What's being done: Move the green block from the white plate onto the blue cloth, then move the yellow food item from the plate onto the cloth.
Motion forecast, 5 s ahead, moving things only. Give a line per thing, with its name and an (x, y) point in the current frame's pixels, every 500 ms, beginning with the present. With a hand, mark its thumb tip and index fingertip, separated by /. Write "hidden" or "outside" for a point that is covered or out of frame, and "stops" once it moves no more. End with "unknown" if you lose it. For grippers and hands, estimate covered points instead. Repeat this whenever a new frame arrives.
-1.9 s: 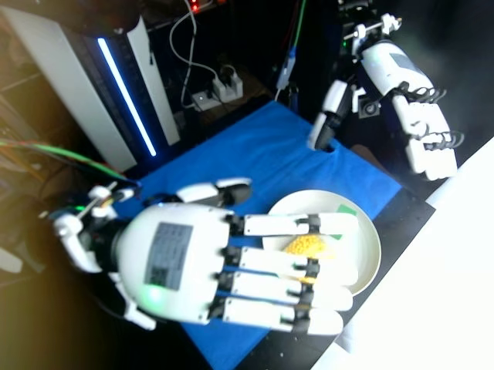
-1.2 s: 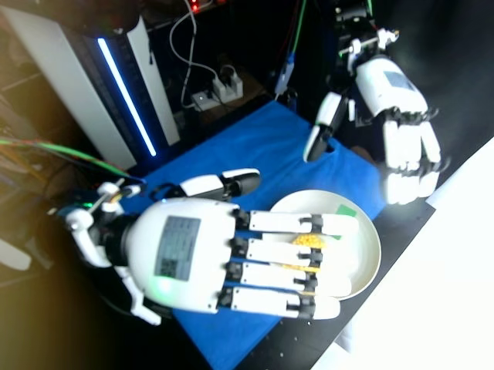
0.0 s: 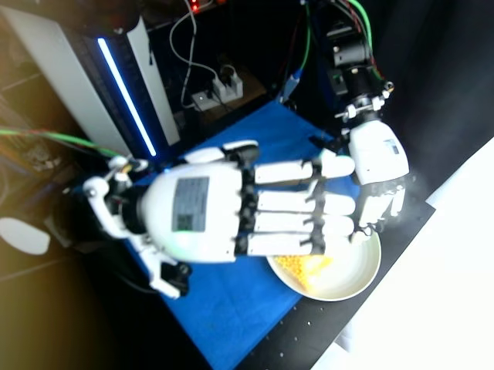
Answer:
green block: hidden hidden hidden (337, 180) (306, 143) (283, 146) (276, 153) stops
left robot hand: (257, 150)/(354, 166) (259, 144)/(353, 154) (258, 145)/(353, 156) (259, 144)/(354, 157) (255, 148)/(353, 165) (254, 150)/(351, 168) (256, 154)/(351, 173) (255, 149)/(350, 166) (252, 146)/(350, 166) (269, 165)/(386, 197) (291, 194)/(398, 235)
right robot hand: (311, 207)/(354, 242) (322, 214)/(345, 234) (326, 214)/(345, 228) (323, 170)/(343, 183) (297, 137)/(311, 146) (275, 137)/(282, 148) (269, 145)/(276, 157) (264, 145)/(271, 160) (249, 136)/(262, 177) (260, 127)/(295, 165) (301, 136)/(370, 166)

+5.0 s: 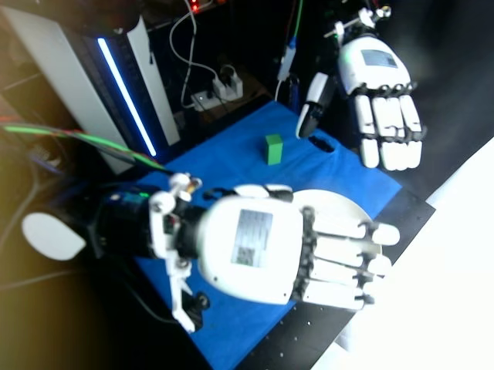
white plate: (323, 245) (323, 245) (323, 245) (323, 245) (321, 244) (319, 241) (316, 238) (307, 232) stops
left robot hand: (291, 194)/(398, 235) (294, 213)/(387, 249) (296, 231)/(376, 262) (295, 242)/(367, 273) (291, 250)/(366, 282) (292, 248)/(353, 280) (293, 244)/(340, 273) (292, 234)/(333, 249) (287, 214)/(325, 225) (257, 192)/(291, 202) (226, 169)/(257, 179)
right robot hand: (301, 136)/(370, 166) (300, 135)/(375, 166) (298, 134)/(380, 165) (296, 133)/(378, 163) (294, 133)/(377, 160) (289, 130)/(369, 160) (286, 127)/(366, 162) (287, 128)/(369, 165) (288, 131)/(370, 168) (290, 133)/(370, 170) (292, 136)/(370, 173)

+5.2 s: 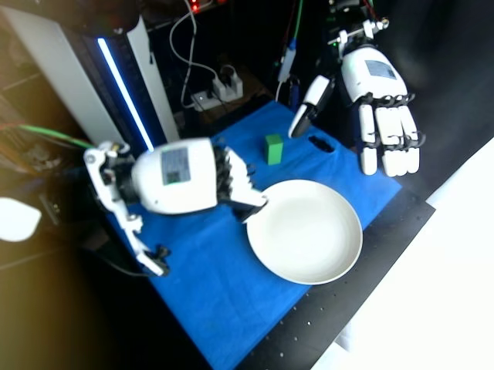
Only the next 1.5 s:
left robot hand: (214, 160)/(244, 170) (199, 180)/(226, 188) (190, 170)/(263, 167) (191, 144)/(261, 153)
right robot hand: (293, 136)/(370, 173) (293, 137)/(367, 174) (290, 136)/(364, 176) (283, 117)/(362, 140)

